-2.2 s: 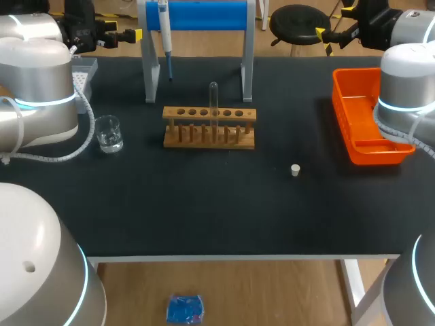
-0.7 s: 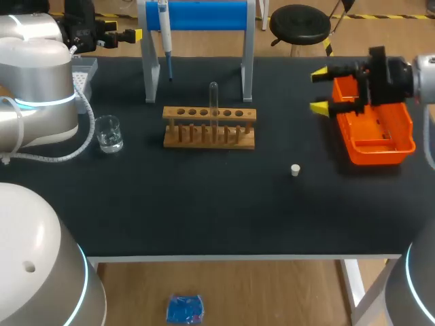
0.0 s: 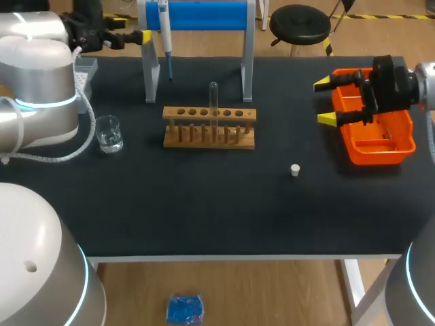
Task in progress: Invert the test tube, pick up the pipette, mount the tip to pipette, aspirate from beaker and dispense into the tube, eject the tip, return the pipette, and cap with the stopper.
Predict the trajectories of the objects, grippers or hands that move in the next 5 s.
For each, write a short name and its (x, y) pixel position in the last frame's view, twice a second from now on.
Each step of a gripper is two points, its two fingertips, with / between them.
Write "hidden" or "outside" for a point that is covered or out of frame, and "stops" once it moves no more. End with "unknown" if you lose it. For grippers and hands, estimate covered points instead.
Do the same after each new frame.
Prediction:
robot's left gripper: (126, 23)/(148, 32) (154, 49)/(171, 68) (149, 75)/(167, 96) stops
robot's right gripper: (315, 117)/(311, 90) (315, 117)/(311, 90) (315, 117)/(311, 90) (315, 117)/(311, 90) (313, 117)/(308, 89) (277, 109)/(273, 81) (241, 110)/(237, 83) (216, 108)/(212, 84) (212, 108)/(207, 85) (208, 106)/(205, 89) (205, 99)/(204, 94)

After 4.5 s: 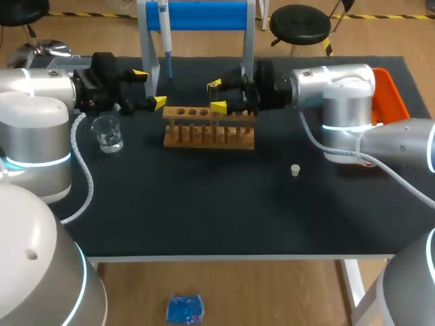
clear glass test tube: (214, 111) (214, 108) (215, 106) (215, 102) (215, 97) (217, 92) (219, 91) (219, 91) (218, 91) (220, 90) (225, 88)
robot's right gripper: (208, 106)/(205, 89) (205, 99)/(204, 94) (205, 95)/(204, 90) (207, 89)/(206, 84) (208, 83)/(207, 77) (209, 77)/(208, 71) (210, 74)/(209, 69) (210, 74)/(209, 69) (205, 65)/(205, 63) (205, 61)/(205, 63) (214, 57)/(214, 62)

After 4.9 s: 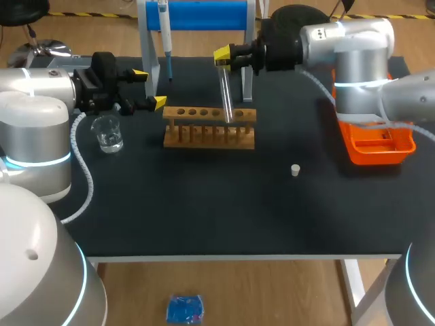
robot's left gripper: (149, 77)/(165, 97) (149, 77)/(165, 97) (149, 77)/(165, 97) (149, 77)/(165, 97) (168, 75)/(182, 105) (166, 73)/(175, 109) (181, 75)/(182, 113) (203, 82)/(202, 115) (207, 74)/(206, 105) (219, 79)/(218, 109) (230, 77)/(226, 105)

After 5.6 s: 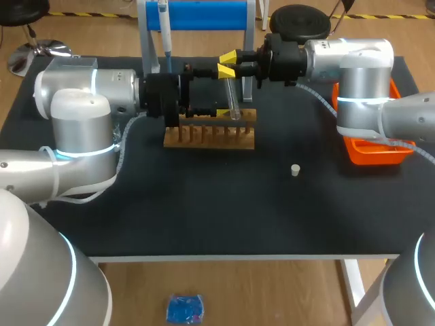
robot's left gripper: (235, 77)/(232, 106) (238, 84)/(236, 101) (237, 91)/(237, 97) stops
robot's right gripper: (217, 61)/(217, 67) (217, 61)/(217, 67) (217, 61)/(217, 68) (217, 61)/(217, 67) (218, 52)/(216, 75) (219, 46)/(216, 73) (245, 47)/(239, 63) (256, 59)/(253, 58) (255, 68)/(255, 50) (261, 91)/(261, 61) (264, 95)/(258, 69)

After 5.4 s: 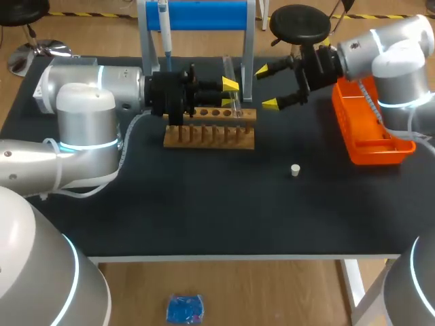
clear glass test tube: (232, 87) (232, 87) (232, 87) (227, 77) (225, 69) (225, 67) (222, 68) (219, 69) (220, 70) (221, 73) (220, 76)
robot's left gripper: (239, 90)/(238, 96) (239, 90)/(238, 96) (239, 90)/(238, 96) (232, 75)/(232, 83) (229, 65)/(230, 73) (230, 59)/(231, 67) (226, 54)/(229, 59) (222, 61)/(225, 66) (221, 58)/(224, 63) (228, 60)/(231, 65) (223, 61)/(225, 66)
robot's right gripper: (260, 105)/(254, 79) (259, 113)/(252, 87) stops

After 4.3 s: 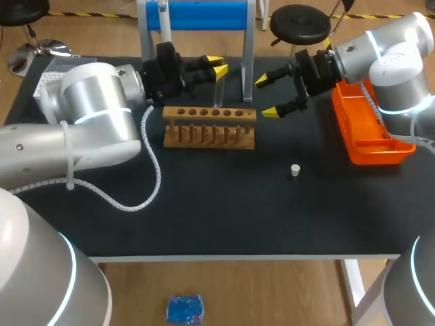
clear glass test tube: (220, 72) (222, 75) (217, 77) (216, 79) (215, 83) (215, 87) (215, 90) (214, 92) (214, 95) (213, 99) (213, 101)
robot's left gripper: (224, 61)/(227, 66) (225, 63)/(228, 67) (220, 65)/(223, 70) (219, 67)/(221, 71) (219, 69)/(221, 74) (218, 75)/(220, 79) (218, 78)/(220, 82) (217, 83)/(219, 87) (216, 85)/(218, 89) (215, 88)/(217, 93) (216, 91)/(218, 95)

